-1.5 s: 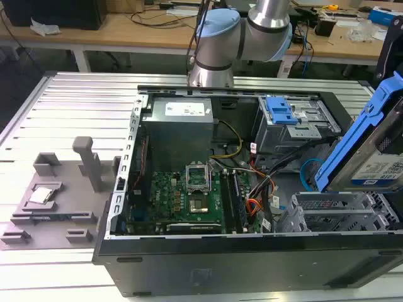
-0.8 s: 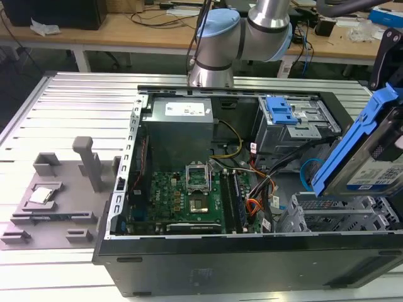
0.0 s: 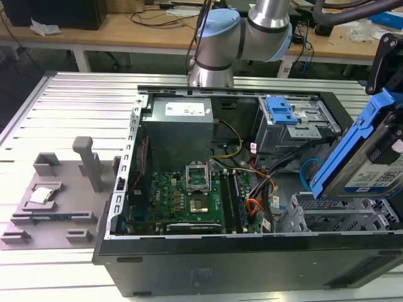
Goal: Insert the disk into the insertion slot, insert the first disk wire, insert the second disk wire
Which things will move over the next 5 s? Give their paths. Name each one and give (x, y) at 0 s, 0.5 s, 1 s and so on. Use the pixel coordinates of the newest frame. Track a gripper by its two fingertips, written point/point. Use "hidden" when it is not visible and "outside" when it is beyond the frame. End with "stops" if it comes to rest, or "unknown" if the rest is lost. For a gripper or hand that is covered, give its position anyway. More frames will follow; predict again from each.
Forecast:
hard disk in blue caddy: (385, 153) (384, 155) (383, 157) (381, 159) (378, 162) (375, 165) (371, 169) (370, 168) (369, 168) (368, 168) (366, 169)
gripper: (365, 142)/(377, 160) (363, 144)/(375, 162) (361, 146)/(373, 164) (360, 148)/(372, 166) (358, 151)/(369, 169) (355, 154)/(367, 172) (352, 158)/(363, 176) (351, 159)/(361, 177) (349, 157)/(360, 174) stops

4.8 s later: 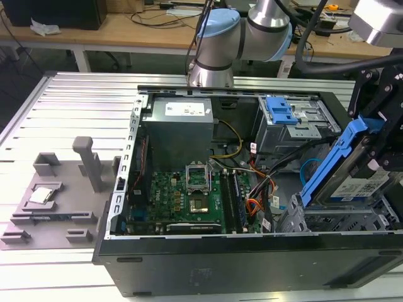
hard disk in blue caddy: (367, 167) (364, 170) (361, 173) (357, 176) (354, 179) (346, 188) (336, 199) (326, 211) (322, 215) stops
gripper: (348, 157)/(358, 174) (346, 160)/(355, 176) (342, 165)/(351, 181) (339, 169)/(348, 185) (336, 172)/(345, 189) (336, 170)/(346, 191) (337, 175)/(343, 187) (340, 181)/(340, 181) (340, 181)/(340, 181) (347, 183)/(347, 184) (350, 176)/(350, 176)

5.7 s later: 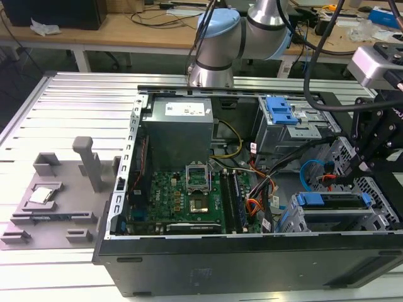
gripper: (351, 172)/(351, 173) (348, 167)/(355, 178) (343, 171)/(349, 182) (341, 174)/(346, 185) (340, 174)/(346, 185) (342, 178)/(344, 182) (342, 179)/(345, 183) (347, 185)/(350, 189) (346, 186)/(348, 191) (345, 188)/(348, 192) (346, 190)/(348, 194)

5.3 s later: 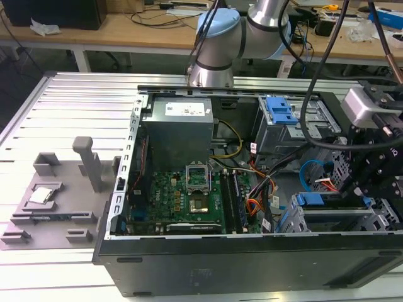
gripper: (345, 191)/(347, 195) (351, 179)/(356, 188) (362, 174)/(362, 174) (362, 173)/(362, 174) (359, 168)/(365, 179) (354, 164)/(362, 179) (335, 151)/(342, 164) (325, 152)/(332, 165) (323, 153)/(331, 166) (318, 156)/(326, 169) (318, 157)/(326, 169)

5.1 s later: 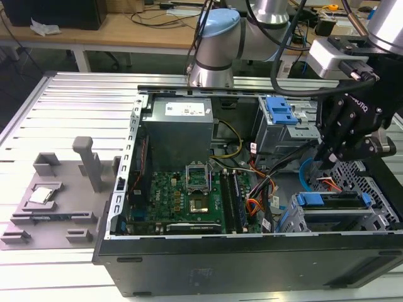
blue SATA data cable: (310, 170) (310, 170) (309, 171) (310, 174) (311, 175) (312, 177) (313, 178) stops
gripper: (319, 158)/(325, 167) (322, 163)/(322, 163) (322, 164)/(322, 164) (327, 174)/(327, 174) (327, 181)/(327, 181) (329, 185)/(329, 185) (329, 187)/(329, 187) (331, 188)/(331, 188) (333, 189)/(333, 190) (334, 190)/(334, 190) (339, 190)/(339, 190)

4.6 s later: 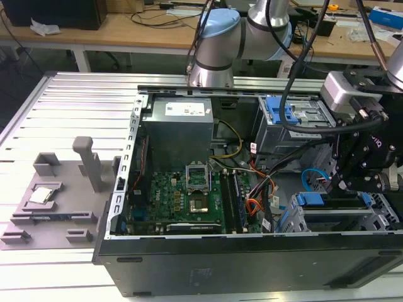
gripper: (334, 190)/(335, 190) (339, 190)/(339, 190) (339, 190)/(339, 190) (344, 184)/(344, 184) (344, 183)/(344, 183) (343, 182)/(345, 186) (343, 182)/(346, 186) (341, 178)/(349, 190) (340, 175)/(348, 186) (335, 170)/(343, 181) (332, 171)/(340, 182)

